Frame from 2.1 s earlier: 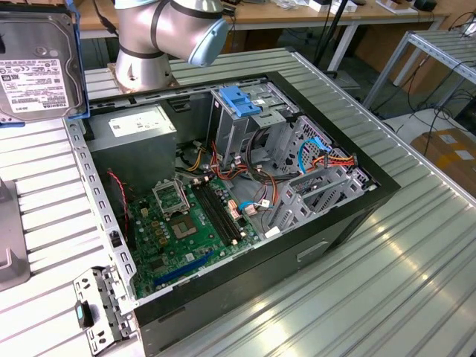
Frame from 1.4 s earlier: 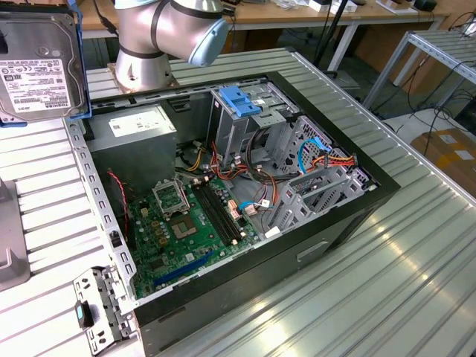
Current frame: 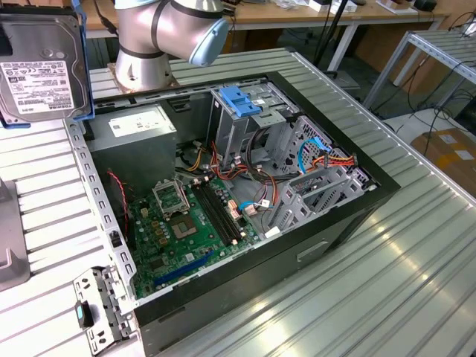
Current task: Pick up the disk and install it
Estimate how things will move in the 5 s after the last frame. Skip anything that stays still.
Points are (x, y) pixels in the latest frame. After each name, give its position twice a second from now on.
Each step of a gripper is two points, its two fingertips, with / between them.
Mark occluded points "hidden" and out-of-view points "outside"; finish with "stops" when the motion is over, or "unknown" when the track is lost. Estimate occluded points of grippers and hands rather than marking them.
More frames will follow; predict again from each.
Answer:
hard disk in blue caddy: (38, 68) (38, 69) (40, 70) (40, 71) (41, 72) (42, 72) (43, 73) stops
gripper: (0, 41)/(3, 57) (1, 42)/(4, 58) (2, 43)/(5, 58) (3, 44)/(6, 59) (4, 44)/(7, 60) (5, 45)/(8, 61) (6, 46)/(9, 62) (8, 47)/(10, 63) stops

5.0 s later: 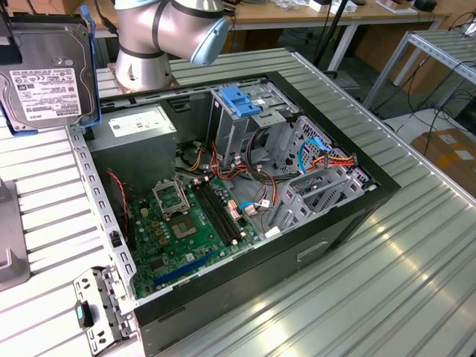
hard disk in blue caddy: (45, 76) (46, 77) (46, 78) (47, 79) (48, 80) (50, 82) (52, 85) (55, 86) (58, 87) (61, 88) (63, 89)
gripper: (10, 49)/(12, 65) (10, 50)/(13, 66) (11, 51)/(14, 67) (12, 52)/(14, 68) (12, 53)/(15, 69) (13, 56)/(16, 72) (16, 58)/(19, 75) (21, 59)/(24, 76) (25, 60)/(28, 77) (27, 61)/(30, 78) (29, 62)/(32, 79)

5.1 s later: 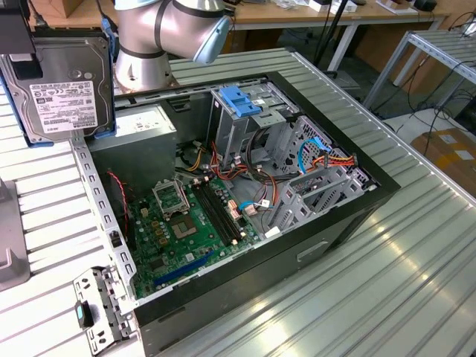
hard disk in blue caddy: (63, 89) (64, 90) (65, 91) (66, 91) (68, 93) (69, 94) (70, 94) (71, 96) (72, 98) (74, 99) (75, 100)
gripper: (29, 62)/(33, 79) (31, 63)/(34, 80) (32, 64)/(35, 81) (34, 65)/(37, 82) (35, 66)/(39, 83) (36, 67)/(40, 84) (37, 68)/(41, 85) (39, 70)/(43, 87) (40, 71)/(44, 88) (41, 73)/(45, 90) (43, 74)/(47, 91)

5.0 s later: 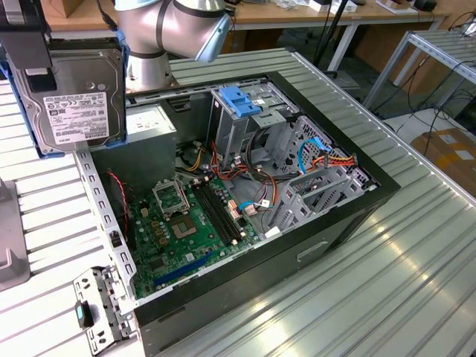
hard disk in blue caddy: (75, 100) (77, 102) (78, 103) (79, 105) (81, 106) (82, 108) (84, 109) (85, 111) (86, 112) stops
gripper: (43, 74)/(47, 91) (44, 75)/(48, 93) (45, 77)/(49, 94) (47, 78)/(51, 96) (48, 79)/(52, 97) (50, 81)/(54, 99) (52, 83)/(56, 101) (53, 84)/(58, 102) (54, 86)/(59, 104) (56, 87)/(60, 105) (57, 88)/(62, 107)

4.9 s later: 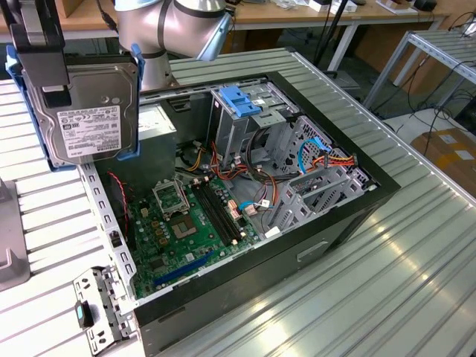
hard disk in blue caddy: (88, 114) (90, 115) (91, 117) (93, 120) (95, 123) (97, 125) (100, 126) (131, 132) (144, 133) (152, 134) (156, 136)
gripper: (57, 88)/(61, 106) (58, 90)/(63, 108) (60, 91)/(64, 110) (61, 93)/(66, 112) (63, 97)/(68, 116) (66, 100)/(71, 119) (72, 101)/(77, 120) (92, 107)/(99, 126) (122, 108)/(130, 127) (129, 109)/(137, 128) (134, 111)/(143, 130)

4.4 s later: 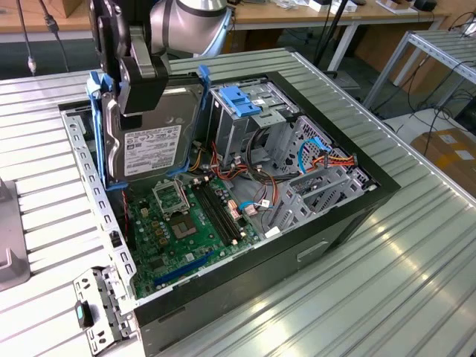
hard disk in blue caddy: (151, 133) (155, 135) (159, 137) (164, 139) (168, 141) (173, 144) (178, 146) (182, 149) (187, 151) (193, 153) (198, 156)
gripper: (127, 108)/(136, 127) (133, 110)/(142, 129) (139, 113)/(147, 132) (142, 115)/(151, 135) (145, 117)/(154, 136) (150, 120)/(159, 139) (154, 122)/(163, 142) (160, 125)/(169, 145) (164, 127)/(174, 147) (170, 130)/(181, 150) (175, 133)/(186, 153)

